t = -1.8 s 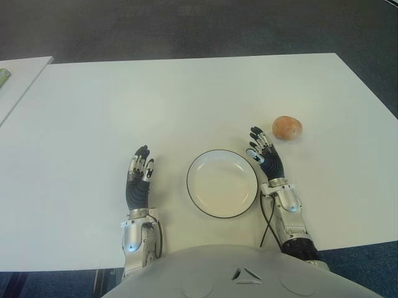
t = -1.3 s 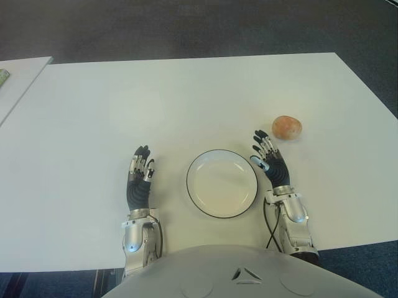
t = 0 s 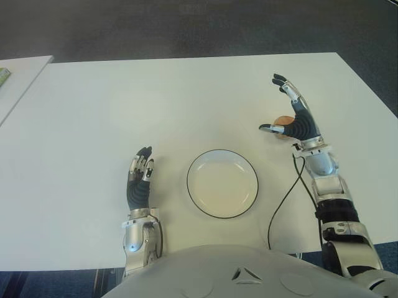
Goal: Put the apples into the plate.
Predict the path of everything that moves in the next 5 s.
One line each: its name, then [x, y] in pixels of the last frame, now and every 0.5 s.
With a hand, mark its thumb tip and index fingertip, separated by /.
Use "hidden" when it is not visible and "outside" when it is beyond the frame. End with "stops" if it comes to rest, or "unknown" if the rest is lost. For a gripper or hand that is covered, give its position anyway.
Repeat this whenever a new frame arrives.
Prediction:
right robot hand: [259, 128]/[273, 79] [259, 126]/[272, 81] [267, 121]/[281, 83] [272, 125]/[285, 92] [272, 128]/[286, 96] [272, 128]/[286, 97] [271, 132]/[285, 102] [271, 133]/[285, 103] [270, 134]/[284, 105] [270, 135]/[284, 106] [269, 135]/[283, 108]

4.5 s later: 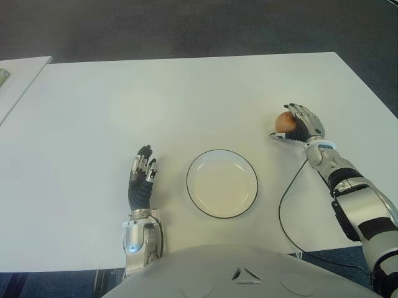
red-yellow apple: [289, 124] [289, 124] [289, 124] [289, 124] [289, 124] [289, 123] [289, 119] [287, 111] [269, 113] [251, 123] [240, 134]
right robot hand: [270, 135]/[284, 106] [269, 135]/[283, 108] [269, 135]/[282, 110] [269, 135]/[281, 112] [268, 135]/[281, 112] [268, 134]/[280, 111] [269, 131]/[280, 107] [267, 125]/[278, 99] [251, 130]/[258, 100] [237, 142]/[238, 109] [229, 156]/[225, 121]

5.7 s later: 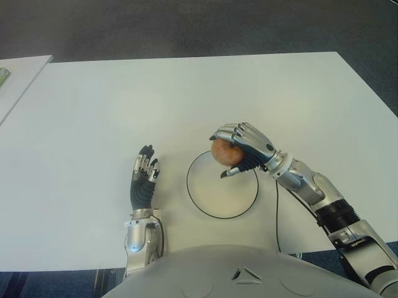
red-yellow apple: [228, 151] [229, 162] [229, 174] [230, 175] [230, 177] [231, 178] [230, 179] [230, 181] [230, 182] [229, 184] [228, 188]
right robot hand: [221, 177]/[210, 139] [225, 189]/[209, 152] [229, 202]/[209, 166] [230, 203]/[210, 168] [231, 205]/[210, 171] [232, 206]/[211, 172] [231, 208]/[211, 174] [231, 210]/[210, 175] [230, 209]/[208, 170] [228, 205]/[203, 163] [227, 196]/[206, 151]

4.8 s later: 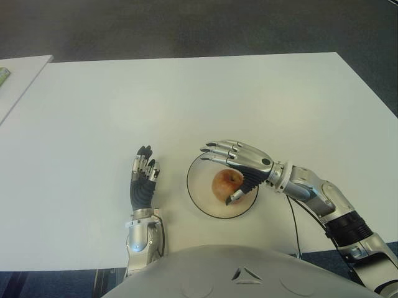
red-yellow apple: [229, 186] [228, 189] [228, 190] [227, 192] stops
left robot hand: [154, 160]/[143, 147] [154, 160]/[143, 147] [153, 160]/[143, 148] [164, 164]/[155, 150] [167, 167]/[160, 151] [166, 167]/[158, 152] [166, 168]/[156, 152] [168, 168]/[158, 151] [164, 166]/[153, 151] [160, 165]/[149, 151] [156, 164]/[145, 150]
right robot hand: [226, 204]/[201, 159] [233, 176]/[222, 137] [243, 146]/[246, 118] [251, 147]/[256, 124] [255, 148]/[261, 126] [257, 146]/[262, 126] [261, 140]/[264, 124] [252, 145]/[254, 126] [252, 146]/[252, 128] [253, 149]/[252, 130] [254, 151]/[254, 132]

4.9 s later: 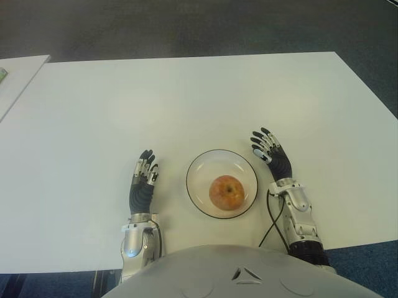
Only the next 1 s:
left robot hand: [157, 165]/[146, 151] [151, 161]/[139, 147] [149, 160]/[136, 147]

